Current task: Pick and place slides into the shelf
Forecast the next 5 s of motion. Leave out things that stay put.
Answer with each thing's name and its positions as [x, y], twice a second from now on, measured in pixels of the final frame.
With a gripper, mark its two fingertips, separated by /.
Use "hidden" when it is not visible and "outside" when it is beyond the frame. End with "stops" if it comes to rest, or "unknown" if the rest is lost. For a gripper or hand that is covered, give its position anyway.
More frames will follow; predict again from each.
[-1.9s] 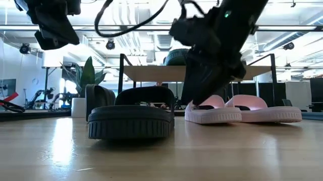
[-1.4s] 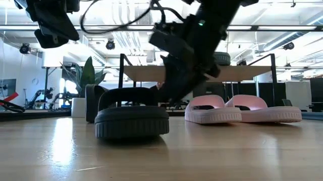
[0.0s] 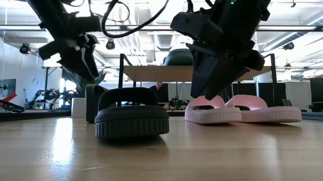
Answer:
black slide sandal: [100, 103] [92, 106] [83, 108] [74, 111] [73, 111] [73, 111] [74, 111] [77, 111] [78, 110] [55, 82] [92, 40]
robot's left gripper: [98, 76]/[94, 80] [105, 84]/[103, 91] [104, 94]/[104, 95] [80, 65]/[80, 65] [79, 54]/[79, 54] [77, 80]/[75, 86] [64, 100]/[62, 108] [79, 102]/[79, 109] [79, 105]/[79, 105] [66, 77]/[66, 77] outside
robot's right gripper: [195, 96]/[207, 98] [196, 97]/[208, 99] [197, 98]/[208, 99] [197, 98]/[208, 100] [197, 97]/[206, 98] [200, 99]/[209, 99] [202, 100]/[210, 101] [205, 103]/[214, 104] [207, 103]/[216, 105] [211, 105]/[220, 107] [187, 51]/[191, 56]

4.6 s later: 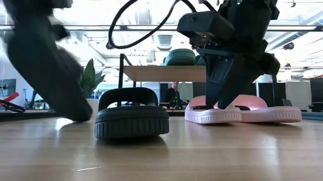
black slide sandal: [131, 115] [131, 115] [131, 115] [131, 115] [131, 115] [131, 115] [131, 115] [128, 115] [113, 115] stops
black slide sandal: [49, 75] [102, 31] [179, 13] [253, 56] [264, 112] [262, 116] [262, 116] [258, 111] [242, 80] [247, 49] [268, 80]
robot's left gripper: [52, 53]/[52, 53] outside outside [238, 11]/[238, 11] [219, 59]/[218, 70] [151, 15]/[152, 0] [87, 28]/[85, 6] [60, 54]/[53, 42] [35, 74]/[26, 68] [41, 61]/[31, 48] [44, 61]/[31, 49]
robot's right gripper: [211, 105]/[220, 107] [191, 26]/[193, 29] outside outside [310, 3]/[311, 5] [315, 66]/[317, 68] [267, 67]/[277, 77] [234, 82]/[245, 94] [205, 50]/[206, 50] [212, 44]/[212, 44] [241, 61]/[241, 61]

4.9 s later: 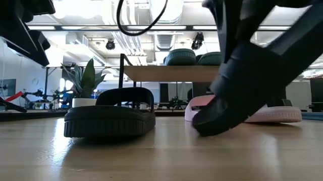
black slide sandal: [113, 115] [113, 115] [113, 115] [113, 115] [113, 115] [113, 115] [113, 115] [101, 115] [70, 116] [70, 116] [43, 119]
black slide sandal: [265, 75] [280, 101] [280, 118] [280, 118] [255, 103] [250, 119] [250, 119] [235, 120] [202, 133] stops
robot's left gripper: [43, 60]/[31, 47] [45, 64]/[33, 53] [47, 60]/[35, 47] [47, 59]/[36, 44] [43, 60]/[31, 45] [42, 60]/[31, 45] [36, 61]/[22, 44] [35, 61]/[21, 44] [32, 72]/[17, 59] [33, 106]/[5, 97] [3, 117]/outside
robot's right gripper: [233, 64]/[233, 64] [272, 65]/[278, 65] [292, 42]/[316, 41] outside [316, 112]/[316, 112] [298, 63]/[299, 63] outside outside [274, 101]/[274, 101] [246, 88]/[246, 88] [176, 73]/[176, 73]

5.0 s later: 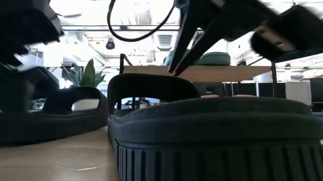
black slide sandal: [43, 119] [44, 117] [46, 116] [57, 116] [75, 116] [93, 116] [113, 114] [117, 114] [117, 114] [117, 114] [129, 113]
black slide sandal: [202, 133] [185, 127] [169, 121] [164, 118] [167, 116] [169, 114] [182, 114] [184, 114] stops
robot's left gripper: [3, 117]/outside outside [31, 110]/[17, 111] [61, 110]/[52, 110] [61, 109]/[48, 107] [77, 116]/[66, 116] [103, 107]/[101, 107] [78, 94]/[67, 84] [67, 103]/[34, 86] [58, 109]/[56, 109] [126, 135]/[126, 135]
robot's right gripper: [176, 73]/[176, 73] [148, 82]/[148, 82] [162, 69]/[162, 69] [153, 123]/[153, 123] [164, 123]/[164, 123] [153, 104]/[153, 104] [157, 62]/[157, 62] [235, 81]/[235, 81] [217, 86]/[217, 86] [219, 91]/[219, 91] [216, 92]/[216, 92]

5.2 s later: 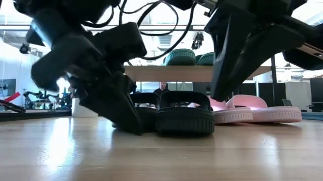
black slide sandal: [185, 114] [185, 114] [184, 113] [183, 113] [183, 113] [183, 113] [183, 112] [183, 112] [183, 112] [180, 112] [178, 112]
robot's left gripper: [141, 131]/[141, 131] [107, 96]/[107, 96] [98, 108]/[98, 108] [104, 103]/[104, 103] [105, 104]/[105, 104] [127, 92]/[127, 92] [140, 126]/[140, 126] [118, 102]/[118, 102] [81, 66]/[81, 66] [76, 67]/[76, 67] [93, 65]/[93, 65]
robot's right gripper: [218, 97]/[218, 97] [192, 124]/[192, 124] [198, 125]/[198, 125] [207, 123]/[207, 123] [249, 94]/[249, 94] [250, 83]/[250, 83] [220, 86]/[220, 86] [224, 88]/[224, 88] [216, 106]/[216, 106] [190, 116]/[190, 117] [181, 107]/[181, 107]

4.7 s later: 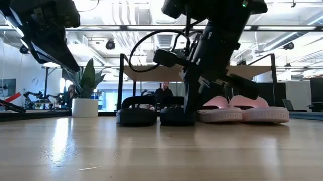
robot's left gripper: [77, 68]/[77, 68] [112, 74]/[112, 74] [133, 116]/[133, 116] [140, 115]/[140, 115] [101, 61]/[101, 61] [82, 33]/[82, 33] [81, 37]/[81, 37] stops
robot's right gripper: [186, 115]/[186, 115] [181, 98]/[181, 98] [183, 68]/[183, 68] [185, 67]/[185, 67] [203, 90]/[203, 90] [186, 105]/[186, 105] [181, 107]/[181, 107] [176, 115]/[176, 115] [174, 120]/[174, 120] [167, 116]/[167, 116] [145, 108]/[145, 108]

